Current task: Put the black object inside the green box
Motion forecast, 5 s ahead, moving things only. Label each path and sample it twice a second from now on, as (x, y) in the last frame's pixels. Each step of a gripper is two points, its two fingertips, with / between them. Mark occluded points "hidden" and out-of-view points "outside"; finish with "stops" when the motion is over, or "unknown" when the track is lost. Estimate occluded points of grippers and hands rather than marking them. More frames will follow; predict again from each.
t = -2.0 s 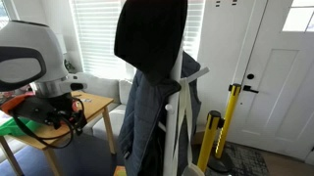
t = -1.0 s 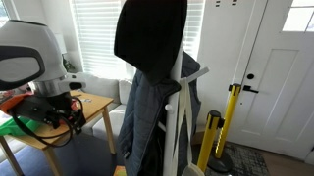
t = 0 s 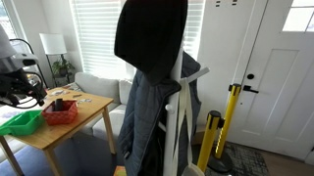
gripper: (42, 105)/(19, 105) (43, 99)/(22, 97) (44, 99)/(23, 98) (44, 102)/(24, 101) (50, 100)/(31, 100) (56, 99)/(39, 99) (61, 99)/(45, 99) (64, 99)/(49, 100) (65, 100)/(52, 101) (63, 100)/(55, 101) (63, 100)/(56, 101)

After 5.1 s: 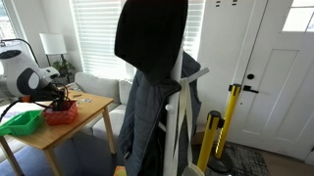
black rectangular object: (58, 108) (57, 102) (44, 96) (25, 93) (17, 98) (26, 104) (35, 106) (34, 113) (34, 116) (32, 118) (32, 119)
gripper: (63, 100)/(56, 101) (61, 95)/(54, 96) (51, 83)/(43, 83) (31, 78)/(21, 77) (24, 84)/(15, 83) (32, 92)/(23, 92) (41, 94)/(33, 95) (42, 102)/(35, 102) (42, 108)/(35, 108) (40, 111)/(32, 112) (41, 110)/(24, 111)

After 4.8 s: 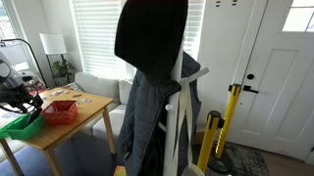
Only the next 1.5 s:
gripper: (41, 111)/(27, 112) (36, 106)/(19, 107) (21, 99)/(2, 98) (7, 92)/outside

